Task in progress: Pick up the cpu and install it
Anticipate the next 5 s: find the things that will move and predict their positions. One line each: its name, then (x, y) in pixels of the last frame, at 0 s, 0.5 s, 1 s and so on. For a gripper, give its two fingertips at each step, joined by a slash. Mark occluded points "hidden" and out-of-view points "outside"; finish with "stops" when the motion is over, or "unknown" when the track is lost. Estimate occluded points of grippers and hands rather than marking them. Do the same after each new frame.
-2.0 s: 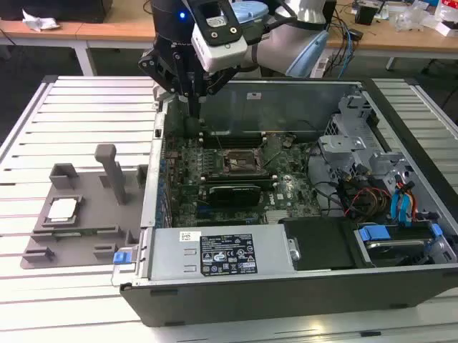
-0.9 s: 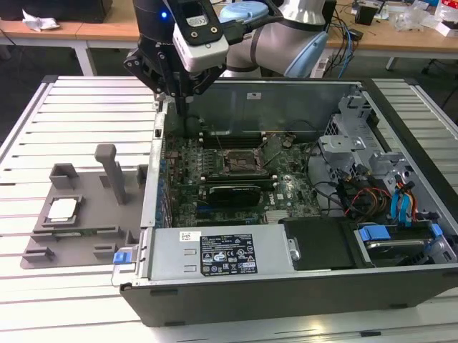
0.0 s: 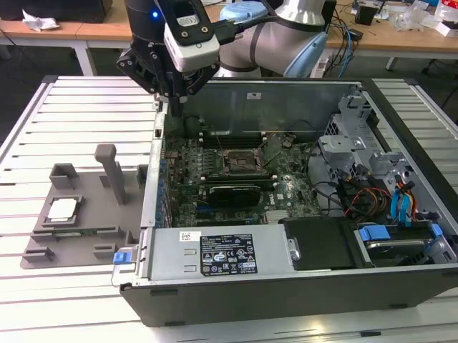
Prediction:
gripper: (182, 126)/(181, 126) (175, 126)/(174, 126) (168, 126)/(167, 126) (157, 127)/(157, 127) (149, 127)/(148, 127) (142, 127)/(142, 127) (129, 127)/(129, 127) (116, 128)/(116, 128) (105, 128)/(105, 128) (99, 128)/(99, 128) (92, 128)/(92, 128)

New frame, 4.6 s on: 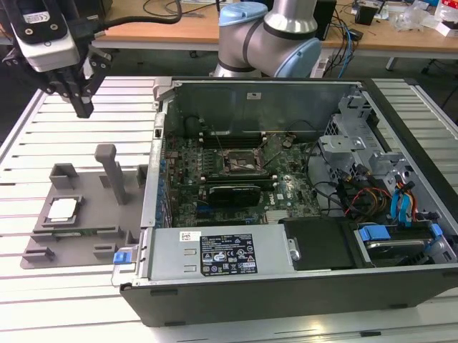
gripper: (98, 128)/(97, 128) (90, 128)/(90, 128) (85, 129)/(85, 129) (80, 129)/(80, 129) (72, 129)/(72, 129) (58, 129)/(58, 129) (45, 130)/(45, 130) (44, 131)/(44, 131) (40, 131)/(39, 131) stops

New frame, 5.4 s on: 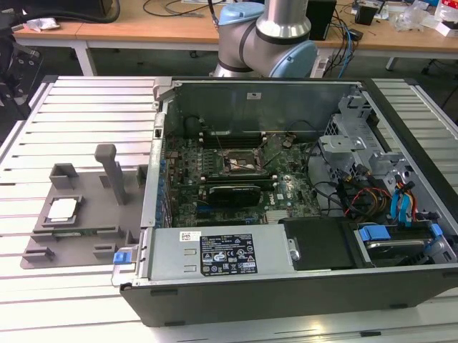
gripper: (38, 132)/(38, 132) (38, 132)/(37, 132) (48, 130)/(27, 132) (56, 128)/(16, 131) (55, 131)/(16, 132) (52, 133)/(13, 134) (54, 136)/(15, 138) (56, 139)/(18, 141) (57, 142)/(20, 144) (58, 144)/(21, 146) (60, 146)/(23, 148)

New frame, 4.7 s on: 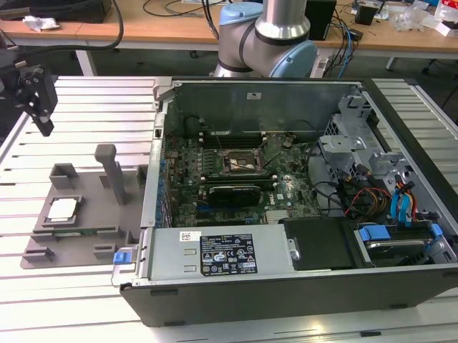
gripper: (59, 145)/(22, 147) (60, 147)/(23, 149) (62, 149)/(25, 151) (62, 151)/(26, 153) (64, 153)/(28, 155) (65, 156)/(30, 158) (67, 159)/(31, 160) (68, 161)/(33, 163) (69, 162)/(34, 164) (70, 164)/(35, 166) (71, 166)/(36, 167)

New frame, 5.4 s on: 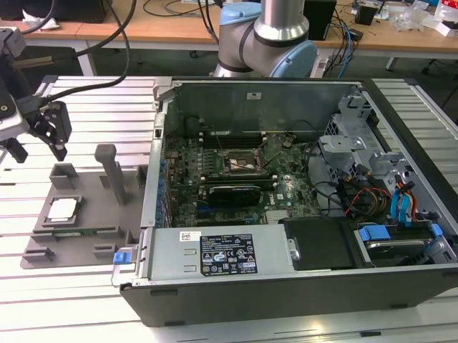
gripper: (71, 167)/(37, 169) (72, 168)/(38, 170) (73, 170)/(40, 172) (74, 172)/(41, 174) (75, 174)/(43, 176) (76, 176)/(44, 178) (77, 177)/(45, 179) (78, 179)/(46, 181) (79, 180)/(47, 182) stops

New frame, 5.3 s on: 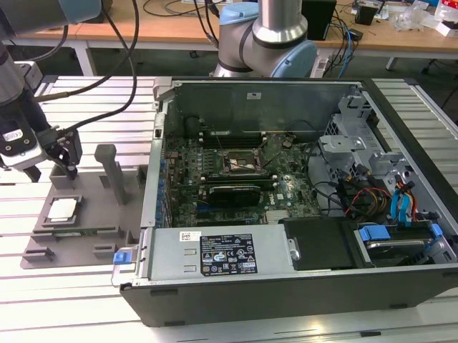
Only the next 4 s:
gripper: (81, 184)/(50, 186) (82, 186)/(51, 187) (84, 188)/(53, 190) (85, 192)/(55, 194) (87, 194)/(56, 196) (88, 196)/(58, 197) (88, 197)/(59, 199) (87, 202)/(57, 204) (86, 208)/(56, 211)

